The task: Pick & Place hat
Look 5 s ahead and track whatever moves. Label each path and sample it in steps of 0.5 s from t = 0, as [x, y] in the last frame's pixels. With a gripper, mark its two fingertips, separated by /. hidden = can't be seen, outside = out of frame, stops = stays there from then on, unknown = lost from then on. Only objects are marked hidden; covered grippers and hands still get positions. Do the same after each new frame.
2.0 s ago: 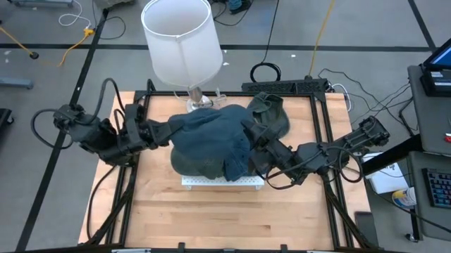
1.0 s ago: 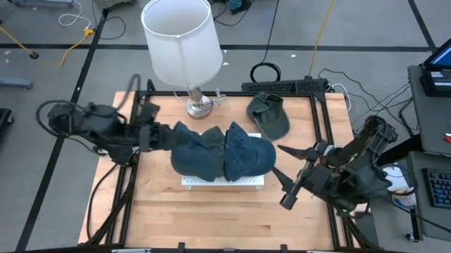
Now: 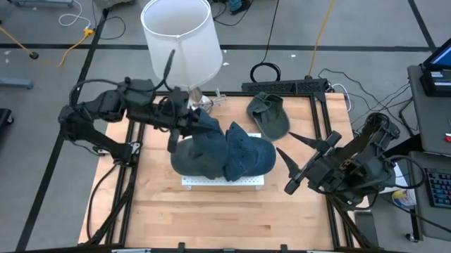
dark blue cap: [210, 145] [227, 143] [243, 142] [247, 144] [248, 148] [248, 153] stops
robot's left gripper: [210, 127]/[210, 128] [221, 132]/[221, 134] [241, 127]/[241, 129] [258, 131]/[257, 132] [260, 137]/[259, 138] [250, 144]/[250, 145] [245, 146]/[245, 148] [238, 148]/[238, 149] [234, 144]/[235, 152] [224, 131]/[230, 143] [235, 124]/[239, 134]
robot's right gripper: [277, 146]/[288, 132] [274, 136]/[286, 123] [271, 122]/[283, 111] [274, 107]/[286, 97] [286, 98]/[297, 90] [281, 99]/[291, 90] stops

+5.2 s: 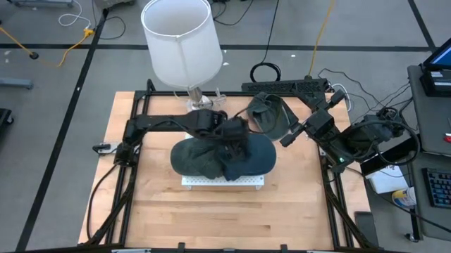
robot's left gripper: [231, 132]/[235, 141] [231, 140]/[234, 147] [230, 134]/[234, 147] [203, 116]/[207, 133] [178, 115]/[181, 134] [167, 111]/[169, 127] stops
robot's right gripper: [281, 99]/[291, 90] [281, 99]/[291, 90] [286, 102]/[300, 92] [284, 110]/[304, 96] [294, 101]/[313, 91] [310, 78]/[332, 73] [316, 61]/[337, 54] [289, 81]/[304, 72] [286, 101]/[299, 96] [283, 118]/[293, 115] [279, 129]/[286, 127]

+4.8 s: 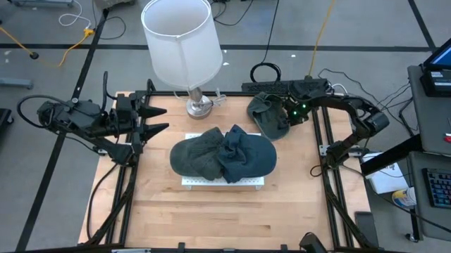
dark green cap: [268, 115] [269, 114] [276, 102] [285, 76] [283, 77] [278, 89] [263, 113] [236, 140] [210, 164] [203, 175] [200, 177]
robot's left gripper: [167, 111]/[170, 124] [167, 111]/[170, 125] [168, 114]/[170, 128] [168, 118]/[170, 130] [169, 123]/[169, 136] [169, 123]/[169, 136] [169, 124]/[169, 137] [168, 118]/[167, 134] [168, 123]/[168, 149] [169, 139]/[174, 164] [174, 147]/[182, 171]
robot's right gripper: [278, 127]/[287, 125] [282, 129]/[283, 129] [290, 118]/[290, 118] [293, 97]/[293, 97] [285, 102]/[285, 102] [279, 114]/[279, 114] [263, 135]/[263, 135] [243, 154]/[243, 154] [222, 179]/[222, 179] [220, 195]/[219, 194] [219, 194]/[219, 194]

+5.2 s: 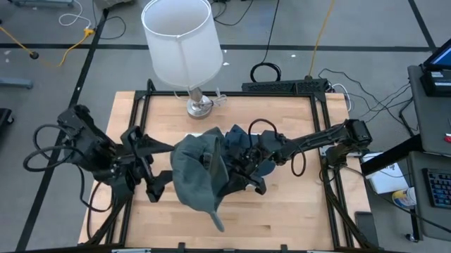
dark green cap: [199, 177] [198, 179] [195, 179] [188, 177] [161, 172] [167, 164] [182, 156] [182, 149] [182, 143] [188, 142] [195, 148]
robot's left gripper: [175, 149]/[184, 173] [181, 161]/[185, 171] [181, 165]/[181, 166] [170, 164]/[171, 166] [150, 161]/[149, 163] [157, 154]/[157, 156] [171, 153]/[170, 153] [175, 145]/[174, 145] [171, 138]/[170, 138] [179, 130]/[178, 130] [202, 136]/[201, 136]
robot's right gripper: [219, 195]/[218, 194] [218, 195]/[217, 195] [217, 194]/[216, 193] [222, 190]/[210, 183] [234, 179]/[221, 174] [246, 157]/[236, 144] [279, 145]/[267, 130] [293, 139]/[282, 122] [291, 138]/[280, 122] [291, 134]/[282, 118] [292, 135]/[283, 119]

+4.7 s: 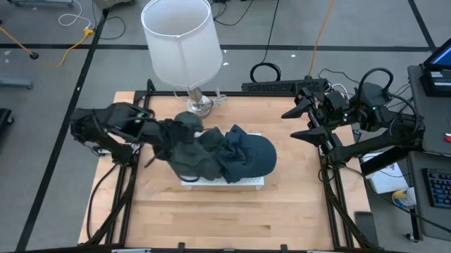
dark green cap: [192, 144] [197, 150] [198, 151] stops
robot's left gripper: [187, 129]/[186, 129] [204, 145]/[203, 144] [214, 151]/[213, 151] [218, 157]/[217, 157] [225, 152]/[218, 154] [223, 147]/[211, 152] [211, 142]/[203, 154] [191, 133]/[185, 143] [164, 130]/[162, 137] [152, 128]/[150, 135] [158, 137]/[157, 145]
robot's right gripper: [292, 134]/[283, 118] [294, 136]/[285, 119] [295, 137]/[286, 121] [291, 141]/[283, 125] [290, 142]/[283, 125] [290, 142]/[283, 125] [287, 138]/[282, 120] [281, 137]/[278, 120] [287, 144]/[284, 129] [292, 147]/[290, 133] [292, 151]/[289, 139]

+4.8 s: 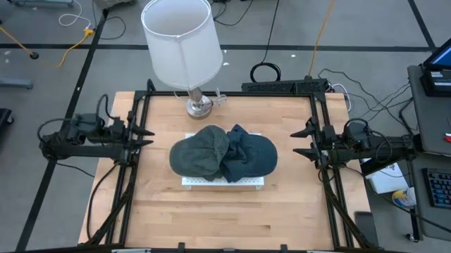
robot's left gripper: [155, 135]/[154, 142] [160, 139]/[159, 146] [164, 141]/[163, 149] [172, 144]/[171, 151] [174, 144]/[173, 153] [173, 142]/[172, 150] [171, 130]/[171, 138] [160, 113]/[165, 117] [164, 117]/[167, 119] stops
robot's right gripper: [294, 149]/[291, 136] [289, 154]/[285, 142] [289, 154]/[286, 142] [290, 152]/[287, 141] [288, 154]/[285, 142] [288, 154]/[285, 143] [288, 154]/[285, 143] [288, 154]/[285, 143] [283, 155]/[282, 145] [283, 138]/[287, 129] [288, 128]/[293, 120]

